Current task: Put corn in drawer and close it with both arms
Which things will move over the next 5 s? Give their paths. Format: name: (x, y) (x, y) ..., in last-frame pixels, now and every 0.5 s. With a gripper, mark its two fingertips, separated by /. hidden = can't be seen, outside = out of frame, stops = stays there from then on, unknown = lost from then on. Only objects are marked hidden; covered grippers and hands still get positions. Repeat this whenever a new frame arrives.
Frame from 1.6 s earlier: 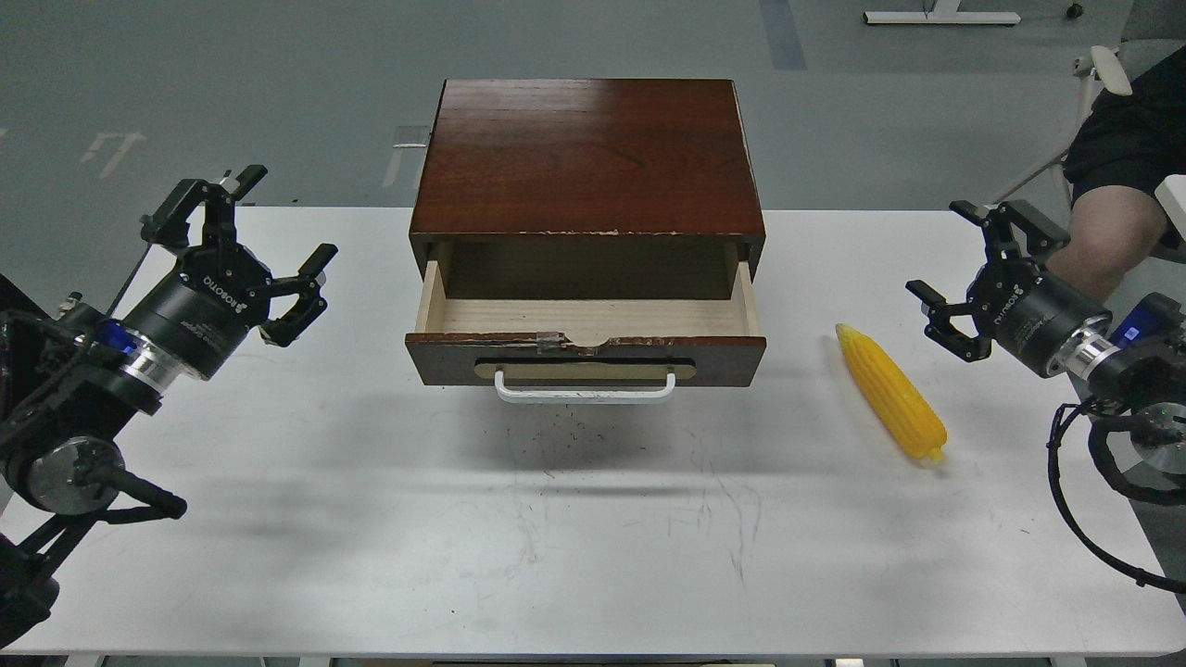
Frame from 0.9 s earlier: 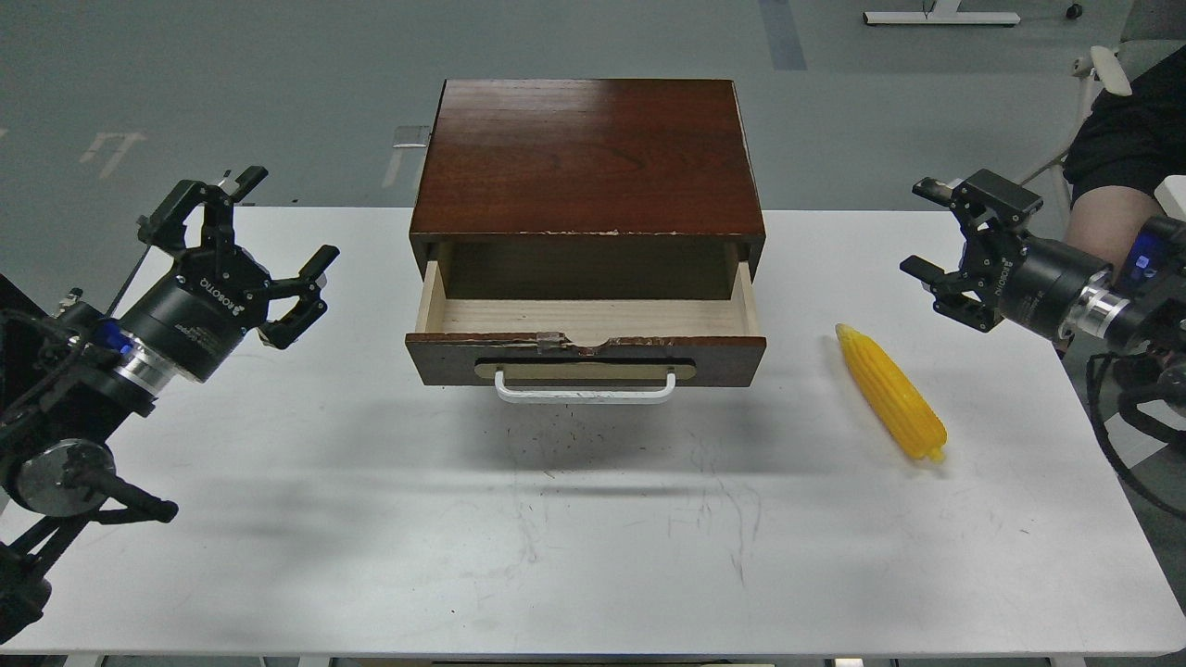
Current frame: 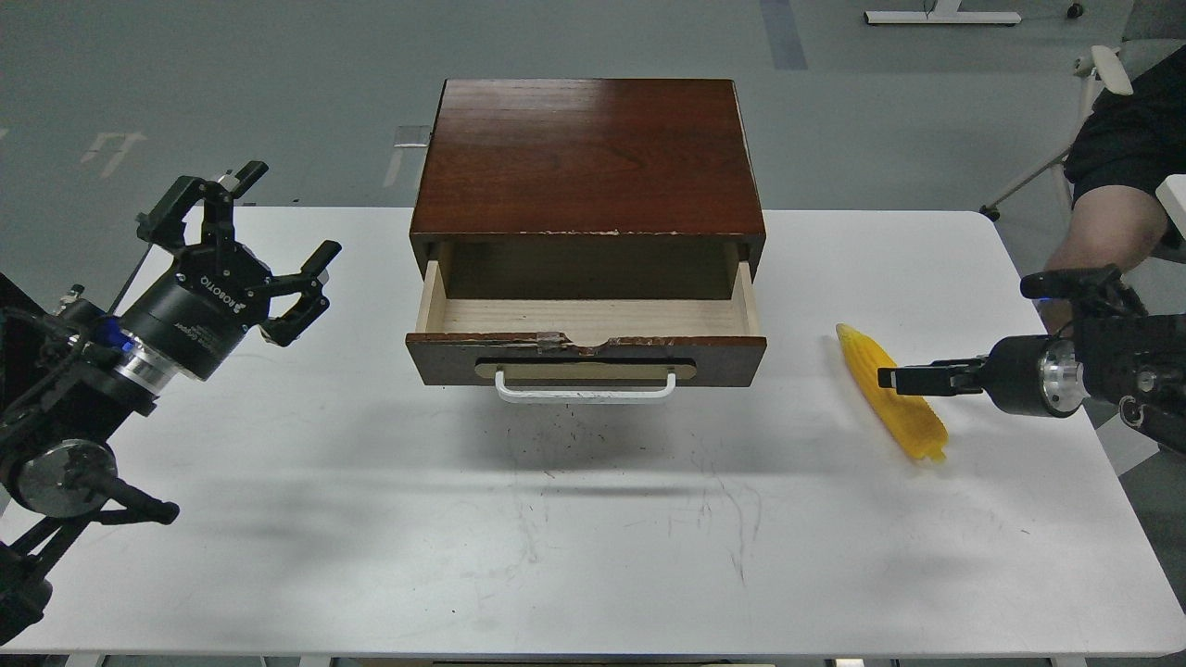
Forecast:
yellow corn cob: (893, 393) (902, 317) (911, 240) (751, 110) (595, 214) (607, 278) (614, 310) (623, 320) stops
robot's left gripper: (258, 162)/(329, 234) (255, 160)/(327, 232) (253, 159)/(325, 231) (245, 146)/(320, 220) (237, 141)/(313, 215) (235, 139)/(310, 214) (234, 140)/(310, 215) (235, 141)/(310, 215) (278, 68)/(347, 151) (614, 350)/(587, 314) (656, 489)/(656, 489)
robot's right gripper: (885, 379)/(941, 374) (889, 411)/(905, 409) (905, 316)/(915, 316) (760, 113)/(773, 109) (611, 253)/(619, 237) (634, 311)/(653, 251) (616, 284)/(645, 210) (759, 29)/(802, 62) (954, 181)/(929, 250) (970, 220)/(934, 287) (970, 227)/(935, 294)

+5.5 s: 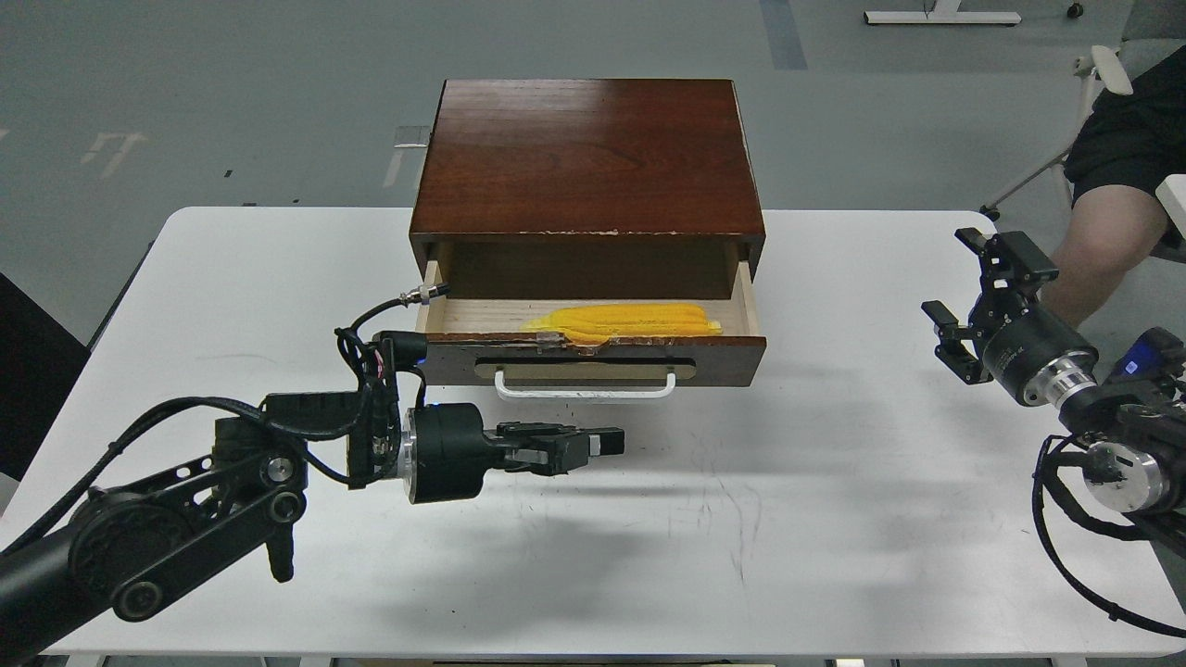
yellow corn cob: (625, 324) (624, 322) (622, 316) (619, 294) (621, 279) hidden hidden hidden hidden hidden hidden
wooden drawer with white handle: (586, 328) (585, 325) (584, 318) (584, 297) (584, 281) (585, 267) (585, 253) (587, 244) stops
robot's left gripper: (621, 439)/(621, 439) (600, 416)/(600, 416) (586, 403)/(586, 403) (565, 375)/(565, 375) (543, 356)/(543, 356) (526, 330)/(526, 330) (511, 310)/(511, 310) (513, 299)/(513, 299) (505, 288)/(505, 288) (504, 298)/(484, 321) (348, 160)/(385, 234)
robot's right gripper: (969, 236)/(935, 302) (969, 243)/(935, 309) (969, 247)/(935, 314) (969, 248)/(935, 314) (972, 254)/(938, 320) (973, 256)/(939, 322) (973, 258)/(940, 324) (978, 260)/(944, 326) (978, 262)/(945, 327) (983, 264)/(949, 329) (997, 261)/(963, 326)

